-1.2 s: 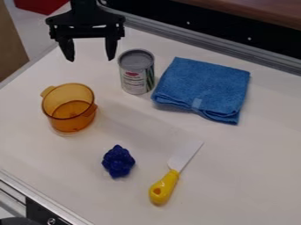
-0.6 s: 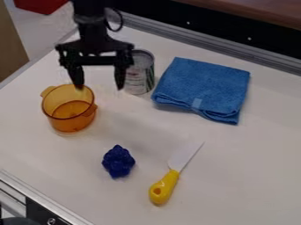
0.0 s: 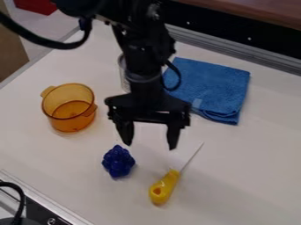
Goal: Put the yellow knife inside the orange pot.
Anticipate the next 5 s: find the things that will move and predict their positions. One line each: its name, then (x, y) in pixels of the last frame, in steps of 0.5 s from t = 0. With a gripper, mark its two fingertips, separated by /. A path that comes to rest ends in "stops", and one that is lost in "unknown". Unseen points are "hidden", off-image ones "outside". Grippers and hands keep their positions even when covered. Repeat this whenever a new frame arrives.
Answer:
knife with yellow handle: (175, 173) (175, 173) (175, 173) (176, 169) (176, 165) (151, 127) (108, 82) (72, 67) (71, 79) (70, 86) (72, 95)
black robot gripper: (128, 145)/(172, 150) (146, 167)/(186, 176) (150, 179)/(187, 190) (156, 177)/(185, 185) (162, 174)/(183, 181) (140, 138)/(158, 140) (99, 94)/(117, 92) (65, 80)/(83, 77) (64, 91)/(81, 88) (65, 97)/(82, 96) (56, 95)/(86, 92)

